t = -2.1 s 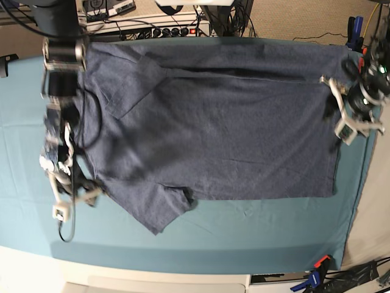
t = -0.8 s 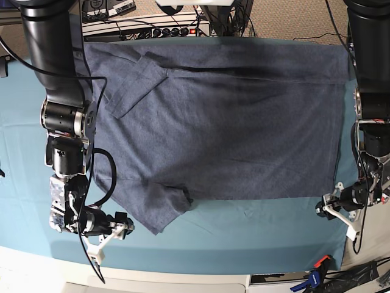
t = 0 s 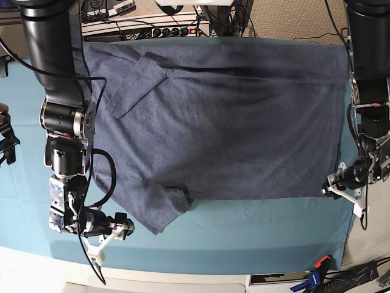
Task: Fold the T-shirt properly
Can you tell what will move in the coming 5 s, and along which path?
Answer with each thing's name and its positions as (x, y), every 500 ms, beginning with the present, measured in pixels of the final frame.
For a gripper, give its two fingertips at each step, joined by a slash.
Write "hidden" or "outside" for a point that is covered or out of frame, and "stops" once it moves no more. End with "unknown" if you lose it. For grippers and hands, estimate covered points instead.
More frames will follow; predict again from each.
blue-grey T-shirt: (208, 124) (208, 124) (208, 124) (208, 124) (208, 124) (208, 124) (208, 124) (207, 124) (205, 121) (204, 114) (203, 106)
robot's left gripper: (338, 187)/(327, 192) (328, 190)/(317, 195) (325, 193)/(324, 194) (325, 194)/(324, 194) (325, 194)/(324, 194) (324, 194)/(323, 194) (324, 194)/(323, 194) (319, 196)/(319, 196) (321, 180)/(321, 180) (339, 176)/(339, 177) (338, 152)/(338, 152)
robot's right gripper: (132, 222)/(117, 220) (133, 223)/(118, 221) (130, 224)/(115, 222) (107, 197)/(91, 195) (110, 185)/(94, 183) (129, 188)/(113, 187) (114, 186)/(114, 186) (106, 181)/(106, 181) (114, 168)/(113, 168) (109, 162)/(108, 162) (109, 140)/(109, 141)

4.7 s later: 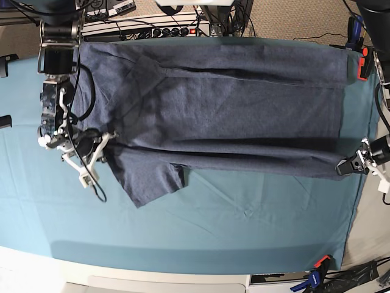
blue-grey T-shirt: (204, 111) (202, 103) (203, 100) (205, 101) (207, 109) (203, 107) (201, 104) (201, 104) (201, 104) (202, 105) (205, 107)
robot's left gripper: (341, 174)/(341, 174) (337, 147)/(337, 147) (346, 147)/(346, 147) (346, 150)/(346, 151) (352, 172)/(351, 173) (362, 172)/(362, 173) (344, 180)/(340, 181) (305, 179)/(298, 178) (300, 179)/(293, 179) (289, 180)/(288, 180) (329, 207)/(328, 207)
robot's right gripper: (109, 153)/(108, 154) (111, 134)/(110, 135) (101, 128)/(101, 128) (103, 134)/(102, 134) (85, 158)/(84, 158) (72, 161)/(71, 161) (79, 155)/(79, 156) (82, 155)/(81, 155) (82, 155)/(81, 155) (82, 155)/(81, 155) (81, 166)/(80, 167)

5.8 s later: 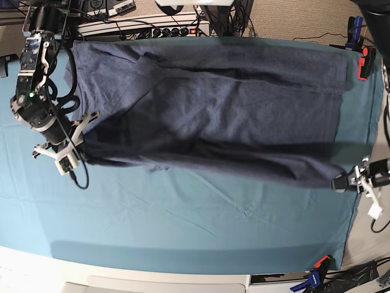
blue-grey T-shirt: (209, 110) (207, 99) (206, 90) (206, 90) (206, 90) (206, 89) (206, 89) stops
robot's left gripper: (335, 190)/(334, 190) (350, 154)/(349, 154) (345, 132)/(345, 132) (347, 128)/(346, 128) (347, 127)/(346, 127) (342, 112)/(342, 112) (339, 114)/(338, 114) (336, 117)/(335, 116) (335, 118)/(335, 117) (338, 114)/(338, 113) (336, 106)/(336, 106)
robot's right gripper: (87, 153)/(86, 153) (93, 127)/(92, 128) (92, 110)/(91, 110) (92, 102)/(92, 102) (92, 101)/(91, 102) (93, 98)/(92, 98) (91, 90)/(90, 91) (92, 82)/(91, 83) (88, 78)/(87, 79) (80, 81)/(79, 81) (78, 76)/(77, 76)

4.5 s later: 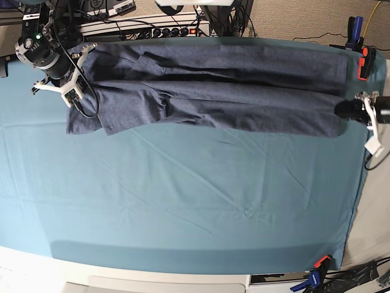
robot's left gripper: (339, 116)/(338, 115) (336, 106)/(336, 106) (335, 97)/(335, 97) (342, 96)/(334, 91) (350, 104)/(341, 100) (363, 113)/(352, 112) (359, 107)/(349, 108) (343, 108)/(334, 110) (332, 99)/(324, 100) (332, 92)/(328, 93) (323, 88)/(321, 88)
robot's right gripper: (80, 81)/(79, 81) (78, 76)/(77, 76) (81, 69)/(76, 73) stops

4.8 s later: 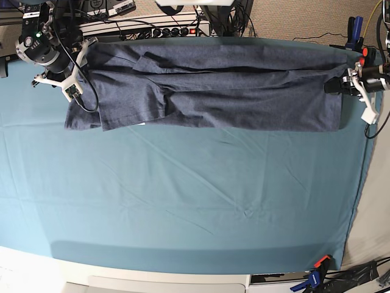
blue-grey T-shirt: (206, 85) (192, 85) (178, 85) (168, 85) (162, 85) (161, 85) (160, 85) (158, 85) stops
robot's left gripper: (329, 90)/(327, 90) (297, 94)/(295, 93) (242, 87)/(240, 85) (190, 95)/(188, 92) (176, 87)/(174, 84) (177, 85)/(176, 83) (170, 85)/(168, 80) (161, 77)/(157, 67) (142, 89)/(138, 78) (136, 121)/(132, 110) (178, 103)/(174, 93)
robot's right gripper: (84, 68)/(74, 74) (84, 68)/(74, 74) (84, 70)/(75, 77) (92, 68)/(83, 74) (92, 68)/(83, 74) (92, 68)/(83, 74) (93, 68)/(83, 74) (93, 69)/(83, 74) (93, 68)/(83, 74) (94, 72)/(84, 78) (69, 114)/(51, 113)

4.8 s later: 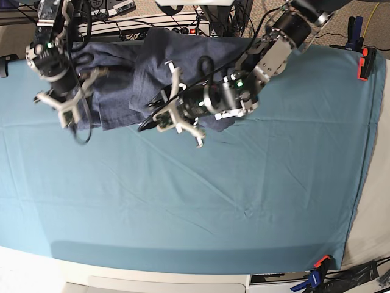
blue-grey T-shirt: (158, 82) (159, 82) (159, 82) (160, 82) (161, 82) (168, 82) (179, 82) (190, 82) (198, 83) (204, 83) (210, 83)
robot's left gripper: (157, 121)/(152, 110) (182, 93)/(178, 83) (182, 93)/(177, 83) (182, 93)/(177, 83) (182, 93)/(177, 83) (182, 93)/(177, 83) (204, 113)/(198, 103) (239, 132)/(232, 124) (243, 137)/(236, 129) (243, 143)/(236, 135) (244, 153)/(237, 145)
robot's right gripper: (89, 104)/(78, 107) (61, 102)/(46, 94) (88, 98)/(74, 94) (97, 93)/(81, 91) (98, 87)/(92, 87) (106, 94)/(104, 95) (131, 92)/(129, 92) (175, 97)/(173, 98) (196, 96)/(193, 98) (208, 87)/(206, 88) (238, 78)/(228, 86)

